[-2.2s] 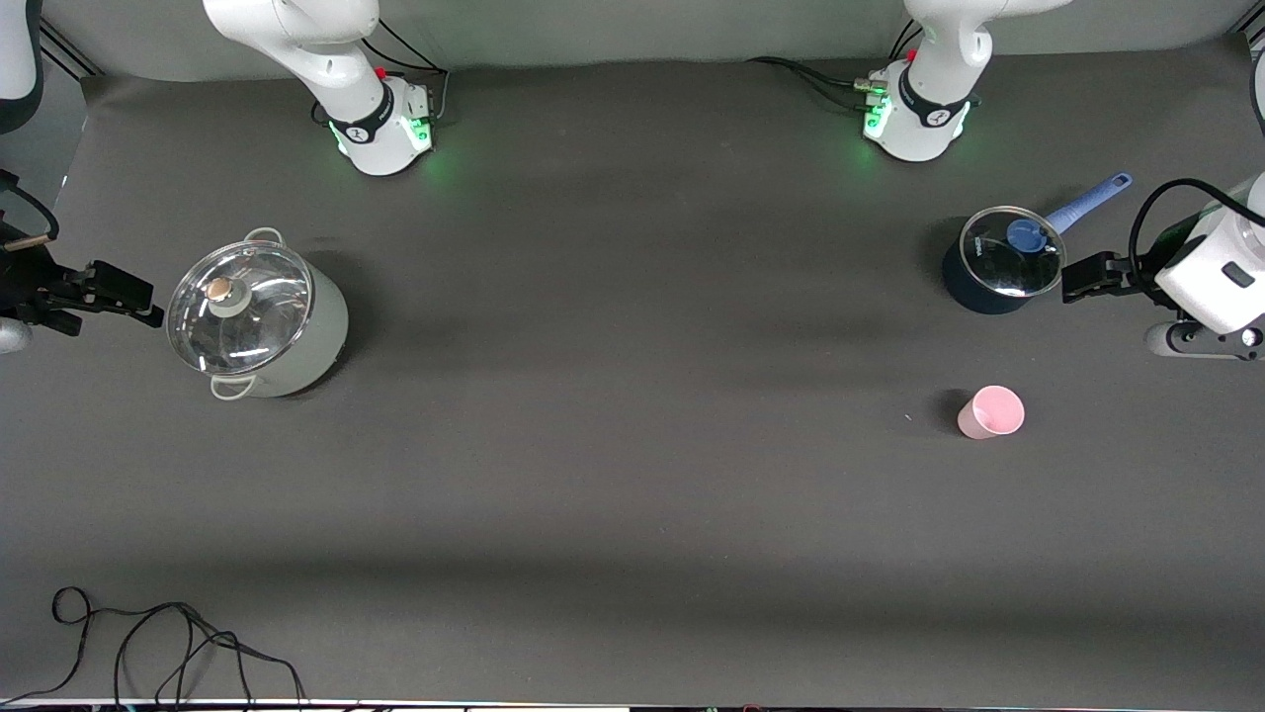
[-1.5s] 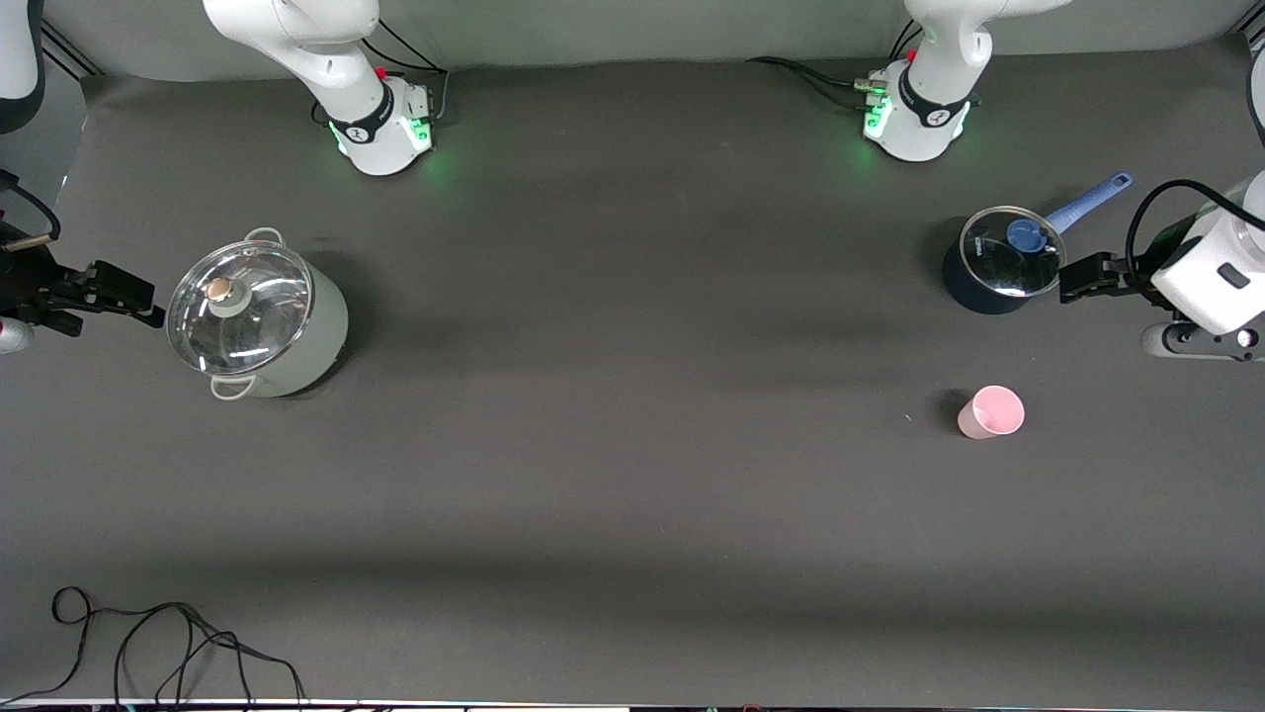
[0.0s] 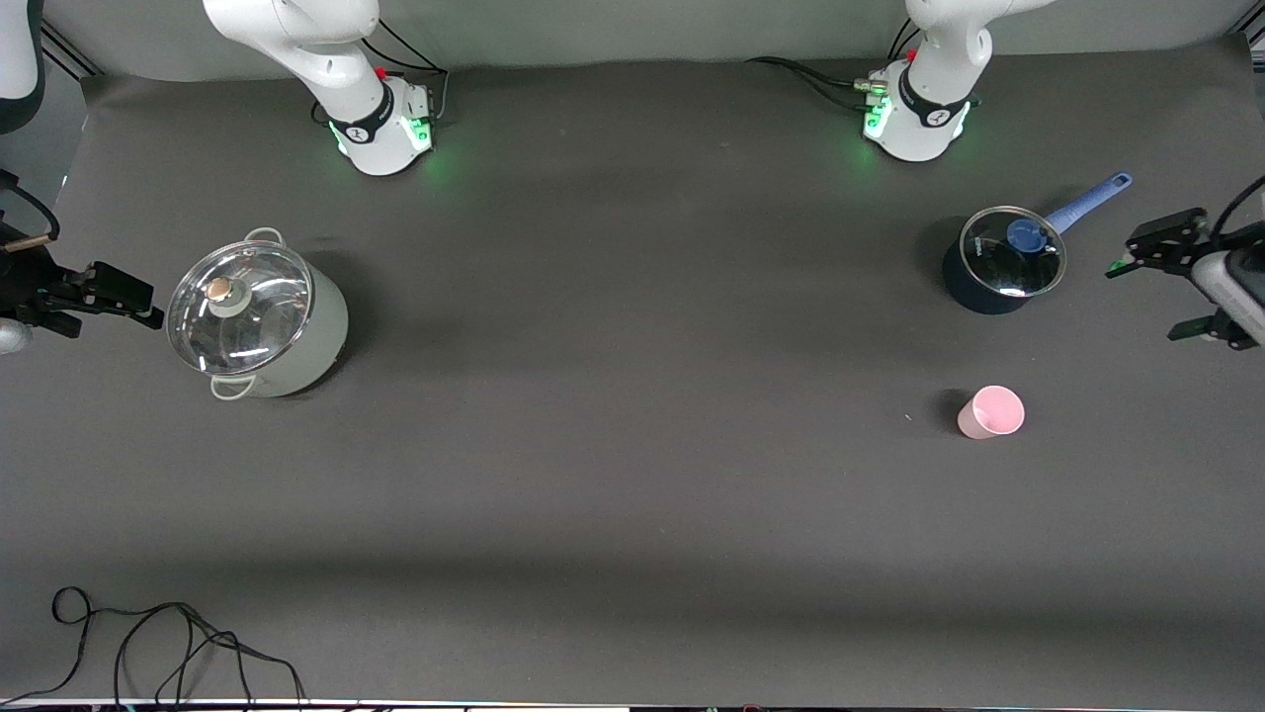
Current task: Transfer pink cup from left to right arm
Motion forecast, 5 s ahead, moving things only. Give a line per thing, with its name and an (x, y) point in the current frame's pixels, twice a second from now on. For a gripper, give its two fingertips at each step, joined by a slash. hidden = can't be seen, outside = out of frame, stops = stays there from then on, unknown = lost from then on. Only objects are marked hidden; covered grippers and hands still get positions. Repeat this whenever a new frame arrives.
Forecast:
pink cup: (990, 411) (990, 411) (990, 411) (990, 411) (990, 411) (990, 411) (989, 411) (986, 411) (981, 414) (973, 417) (915, 426)
robot's left gripper: (1111, 275)/(1168, 332) (1149, 274)/(1188, 346) (1169, 310)/(1190, 381) (1119, 344)/(1130, 406) (1045, 365)/(1054, 418) (1014, 370)/(1025, 421) (994, 378)/(1006, 428) (974, 390)/(986, 440) (953, 399)/(964, 447) (944, 408)/(951, 443) (889, 413)/(894, 450)

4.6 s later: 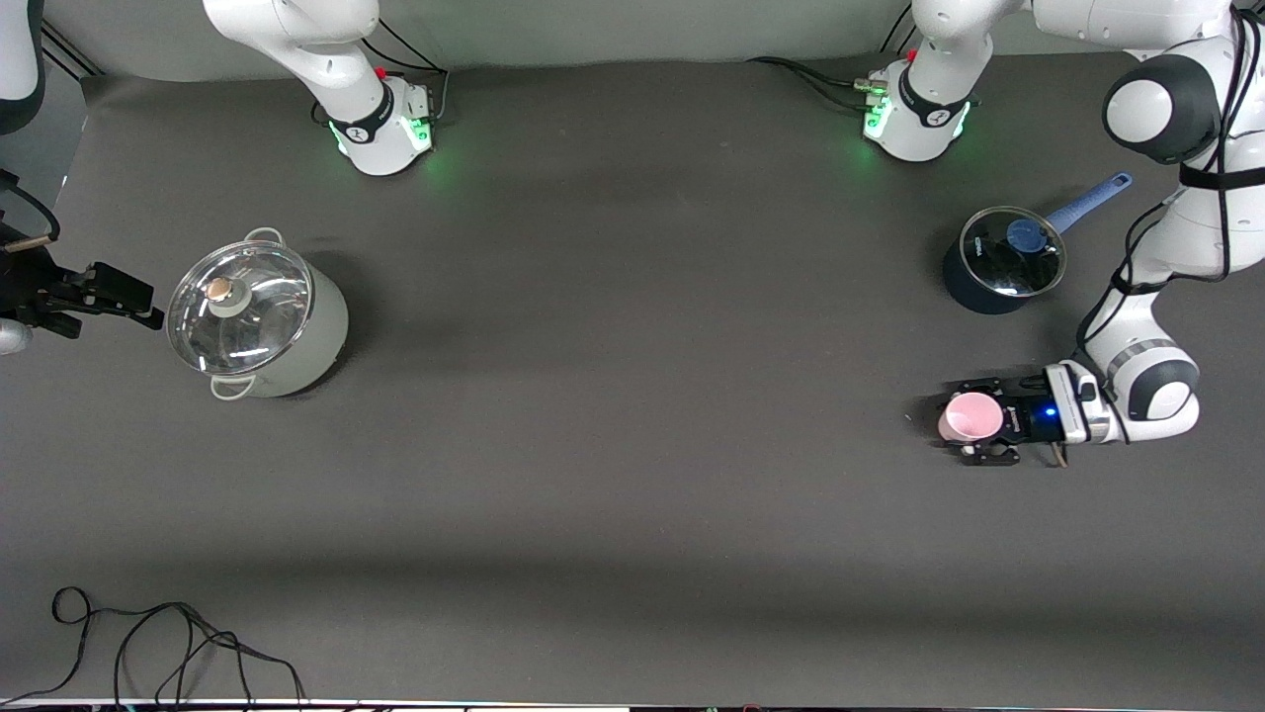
pink cup: (971, 417) (897, 429) (793, 430) (687, 431) (582, 431) (502, 391) (477, 371) stops
robot's left gripper: (938, 409)/(945, 443) (864, 418)/(869, 455) (746, 446)/(752, 485) (643, 449)/(653, 488) (560, 427)/(572, 468) (480, 389)/(498, 430) (448, 363)/(468, 404) stops
robot's right gripper: (82, 331)/(157, 323) (82, 331)/(158, 323) (83, 331)/(159, 323) (83, 330)/(158, 322) (83, 329)/(160, 324) (175, 306)/(236, 331) (287, 298)/(324, 352) (352, 282)/(390, 340) (381, 297)/(419, 353) (416, 316)/(455, 370) (432, 324)/(469, 375)

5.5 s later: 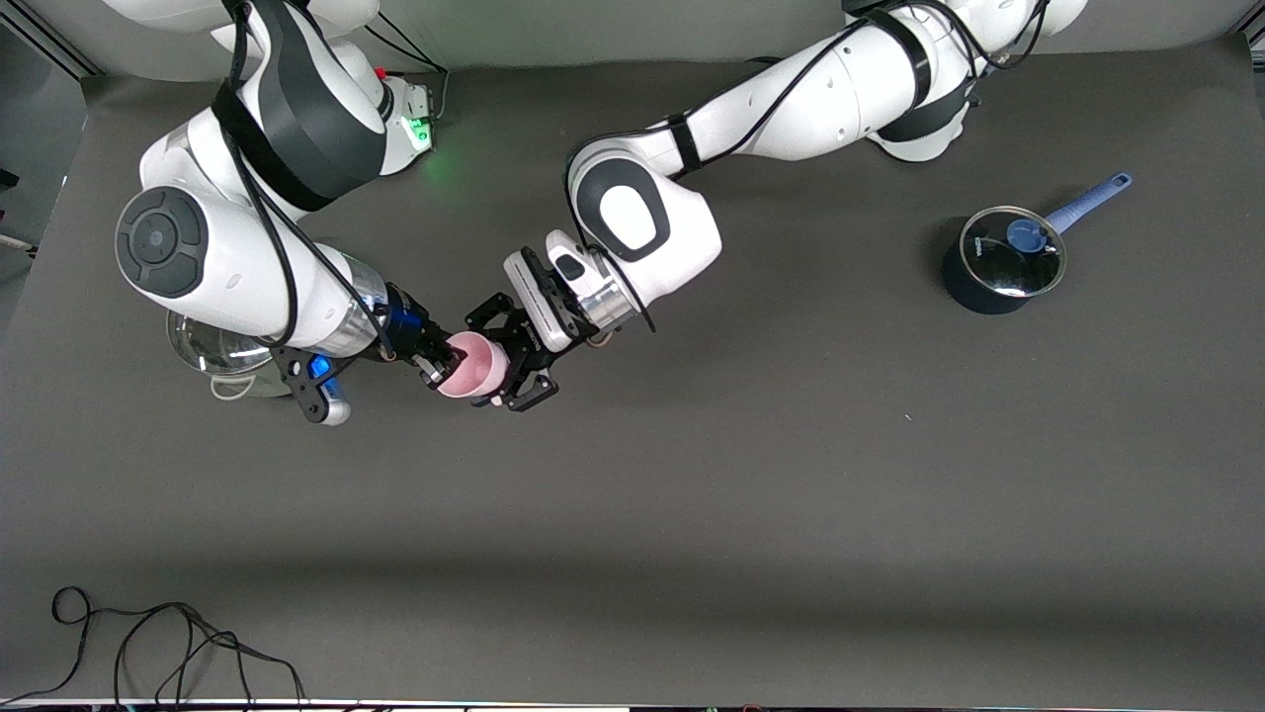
pink cup: (470, 366) (472, 369) (472, 375) (455, 392) (358, 432) (185, 453) (126, 470) (193, 471) (244, 472) (269, 476) (267, 482)
robot's left gripper: (451, 367)/(471, 407) (453, 370)/(473, 411) (457, 373)/(480, 421) (461, 371)/(489, 427) (492, 420)/(517, 477) (538, 456)/(556, 515) (612, 477)/(622, 542) (741, 456)/(736, 519) (868, 417)/(851, 479) (932, 387)/(917, 454) (999, 359)/(992, 433)
robot's right gripper: (450, 344)/(460, 358) (455, 350)/(455, 351) (458, 354)/(459, 355) (436, 368)/(436, 369) (343, 408)/(344, 410) (155, 443)/(156, 444) (61, 453)/(63, 453) (165, 473)/(166, 473) (238, 479)/(239, 479) stops

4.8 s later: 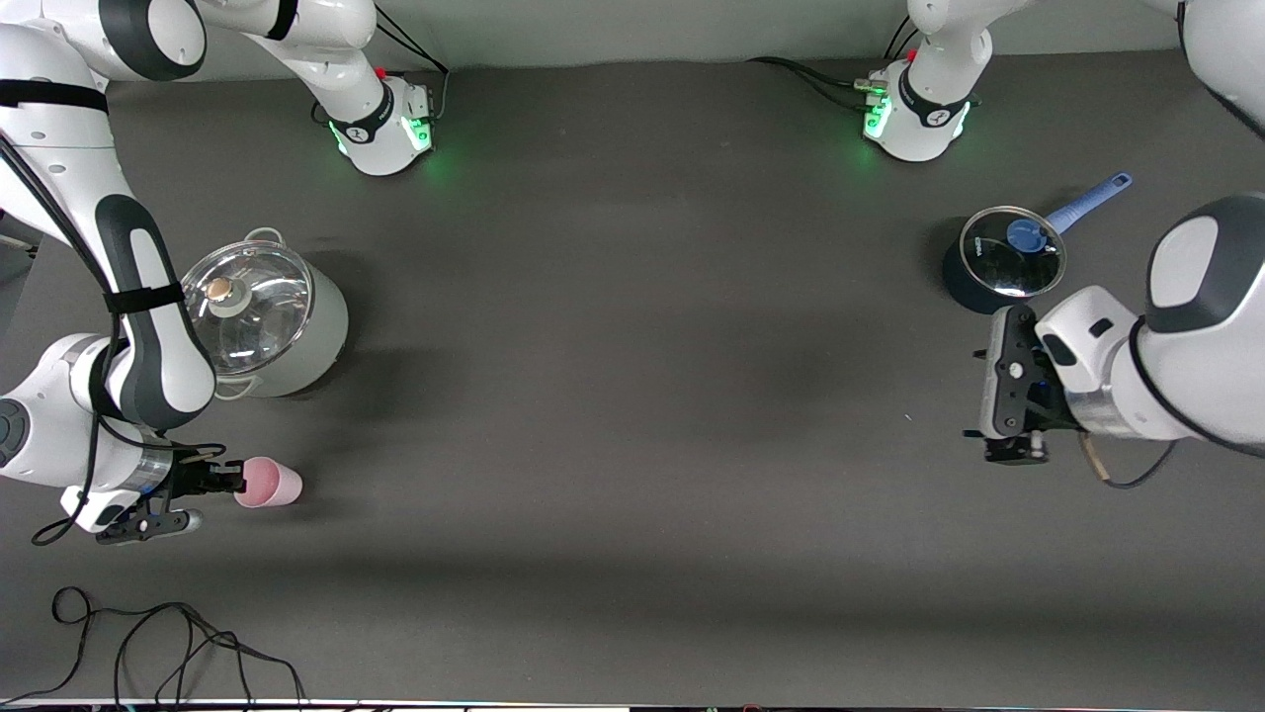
robot's left gripper: (979, 359)/(969, 432) (1025, 356)/(1033, 433) (1022, 347)/(1064, 419) (1015, 337)/(1082, 388) (980, 316)/(1055, 348) (986, 312)/(1061, 342) (987, 312)/(1069, 336) (1049, 314)/(1139, 329) (1031, 332)/(1116, 346) (1018, 324)/(1098, 336) (1012, 319)/(1093, 329)
robot's right gripper: (239, 487)/(241, 486) (228, 491)/(250, 487) (190, 487)/(243, 478) (128, 447)/(189, 439) (104, 397)/(174, 395) (106, 345)/(177, 345) (99, 334)/(170, 338) (68, 327)/(143, 331) (70, 317)/(147, 315) (75, 317)/(152, 315) (81, 308)/(157, 307)

